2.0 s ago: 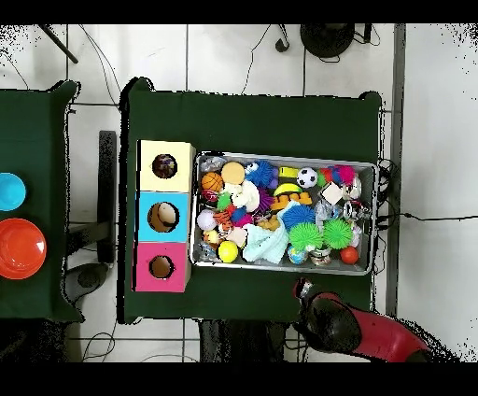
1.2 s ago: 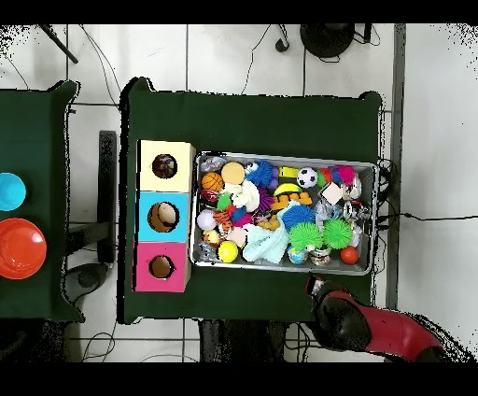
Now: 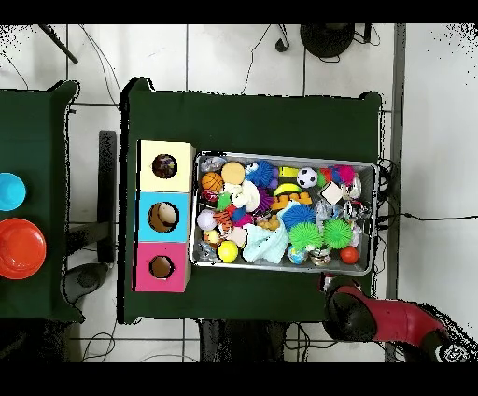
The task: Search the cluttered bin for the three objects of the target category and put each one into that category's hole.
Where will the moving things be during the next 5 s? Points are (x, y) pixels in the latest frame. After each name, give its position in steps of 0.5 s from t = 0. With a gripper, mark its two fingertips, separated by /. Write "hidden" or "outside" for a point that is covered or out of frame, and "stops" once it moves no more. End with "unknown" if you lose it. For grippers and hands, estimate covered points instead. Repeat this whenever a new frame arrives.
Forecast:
gripper: (328, 271)/(342, 274) (331, 269)/(344, 272) (336, 270)/(350, 273) (347, 276)/(361, 279) (359, 263)/(374, 268) (358, 254)/(373, 258) (346, 250)/(361, 253) (329, 246)/(343, 248) (313, 241)/(327, 242) (316, 240)/(329, 242) (319, 241)/(332, 243)

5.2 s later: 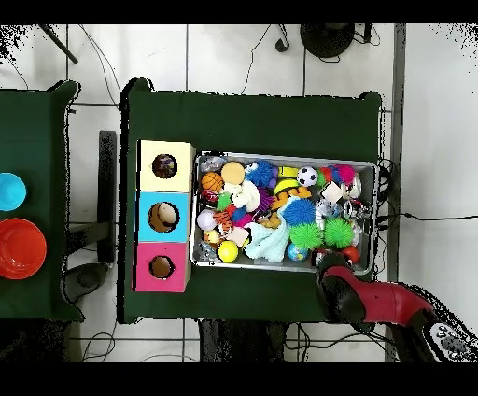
gripper: (320, 242)/(334, 244) (323, 244)/(336, 246) (321, 244)/(335, 246) (321, 245)/(334, 246) (322, 249)/(336, 251) (317, 253)/(332, 255) (312, 249)/(327, 252) (305, 242)/(320, 245) (292, 237)/(307, 240) (279, 230)/(293, 234) (265, 229)/(279, 232)

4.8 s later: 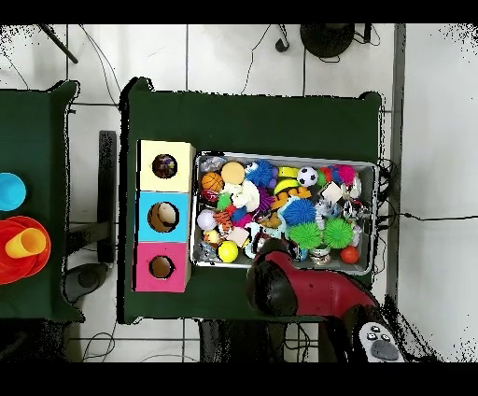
light blue cloth: (269, 238) (270, 237) (272, 235) (278, 233) (283, 232) (289, 231) (297, 231) (305, 234) (313, 235) (324, 233) (335, 228)
lion plush toy: (271, 222) (271, 222) (271, 222) (273, 221) (277, 220) (280, 224) (287, 231) (296, 237) (308, 239) (324, 224) (328, 189)
green spiky ball: (305, 235) (305, 235) (305, 235) (307, 235) (308, 235) (311, 236) (318, 236) (325, 235) (329, 233) (328, 237) (327, 242)
gripper: (270, 229)/(284, 232) (260, 230)/(274, 233) (258, 232)/(271, 234) (265, 227)/(277, 230) (279, 229)/(279, 229) (287, 233)/(287, 233) (305, 238)/(305, 238) (316, 241)/(316, 241) (327, 243)/(327, 243) (351, 238)/(351, 238) (368, 225)/(368, 225)

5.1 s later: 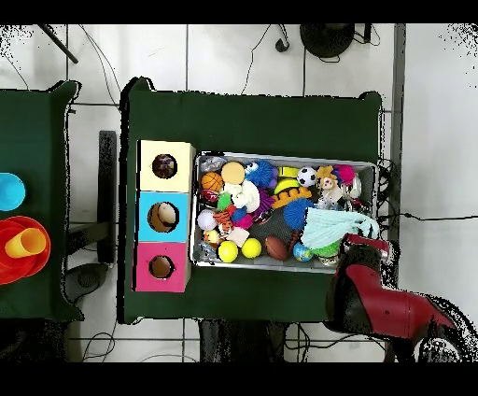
light blue cloth: (337, 227) (337, 226) (341, 230) stops
gripper: (370, 223)/(370, 223) (367, 220)/(370, 221) (356, 222)/(372, 225) (348, 225)/(364, 228) (331, 221)/(347, 224) (317, 213)/(332, 216) (308, 210)/(322, 212) (298, 206)/(312, 209) (287, 204)/(301, 207) (264, 200)/(278, 203) (248, 203)/(261, 206)

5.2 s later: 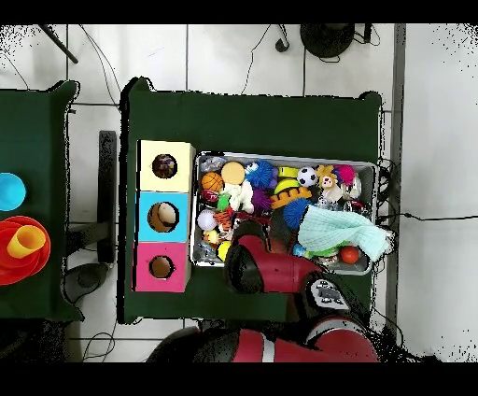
cream cloth: (240, 196) (238, 196) (235, 196) (235, 196) (239, 199) (250, 201) (261, 205) (276, 211) (300, 222) (318, 231) (314, 243)
purple spiky ball: (259, 200) (258, 201) (256, 202) (256, 202) (262, 202) (278, 207) (286, 207) (292, 207) (297, 210) (297, 216) (296, 226)
multicoloured spiky toy: (235, 211) (235, 211) (234, 213) (234, 213) (238, 217) (246, 220) (252, 222) (259, 224) (264, 226) stops
gripper: (247, 205)/(260, 208) (246, 205)/(259, 208) (244, 206)/(257, 209) (251, 205)/(251, 205) (262, 210)/(262, 210) (282, 219)/(282, 219) (300, 221)/(300, 221) (315, 226)/(315, 226) (339, 237)/(339, 237) (368, 253)/(368, 253) (358, 254)/(359, 254)

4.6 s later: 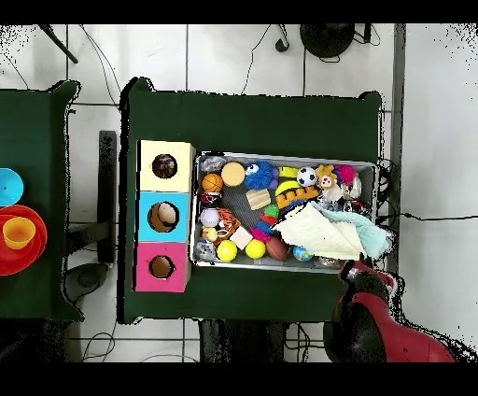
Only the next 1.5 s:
cream cloth: (321, 233) (313, 243) (308, 242) (303, 241)
gripper: (370, 255)/(370, 255) (354, 252)/(359, 254) (329, 246)/(344, 251) (306, 241)/(321, 245)

